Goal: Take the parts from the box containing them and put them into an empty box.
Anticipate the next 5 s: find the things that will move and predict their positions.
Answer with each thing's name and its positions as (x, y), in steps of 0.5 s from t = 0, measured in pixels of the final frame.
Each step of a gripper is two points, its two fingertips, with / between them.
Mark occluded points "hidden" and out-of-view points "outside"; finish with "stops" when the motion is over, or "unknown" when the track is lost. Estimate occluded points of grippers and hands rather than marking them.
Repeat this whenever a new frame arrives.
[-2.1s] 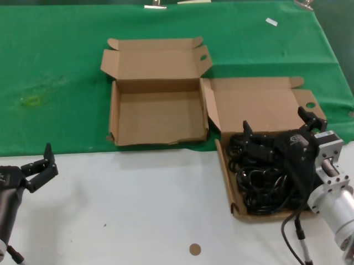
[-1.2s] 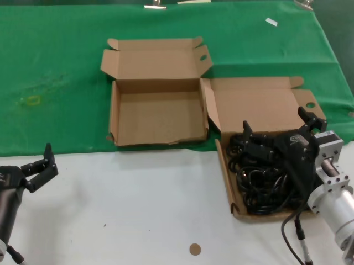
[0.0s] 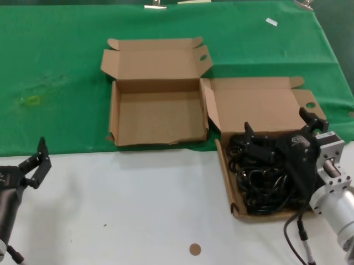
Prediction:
bundled black power cord: (274, 176) (274, 176) (274, 176) (274, 176) (274, 176) (274, 176) (274, 176) (276, 170) (269, 151) (235, 119) (193, 99)
robot's left gripper: outside/(45, 141) (8, 139)/(34, 138) (16, 138)/(26, 137) (19, 137)/(23, 137) stops
robot's right gripper: (249, 126)/(301, 112) (259, 128)/(310, 108) (265, 144)/(305, 106) (280, 180)/(299, 128) (300, 192)/(304, 138) (292, 190)/(290, 144) (288, 186)/(286, 156) (287, 179)/(286, 165) (280, 161)/(279, 152) (239, 122)/(239, 113) (188, 98)/(188, 90)

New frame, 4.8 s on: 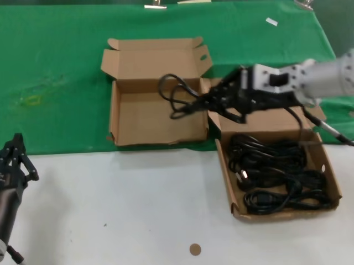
bundled black power cord: (201, 100) (181, 96) (162, 91) (155, 99) (153, 111) stops
robot's left gripper: (19, 137)/(23, 137) (19, 137)/(23, 137) (19, 137)/(23, 137) (19, 137)/(23, 137) (17, 138)/(26, 137) (9, 139)/(33, 138) outside/(42, 140) outside/(49, 143) stops
robot's right gripper: (207, 106)/(207, 97) (167, 95)/(167, 87) (161, 95)/(161, 86) (168, 95)/(168, 81) (159, 109)/(165, 76) (156, 116)/(176, 75) (169, 118)/(203, 80) (197, 119)/(241, 91) (237, 124)/(288, 107) (248, 125)/(300, 112) (248, 125)/(300, 112)

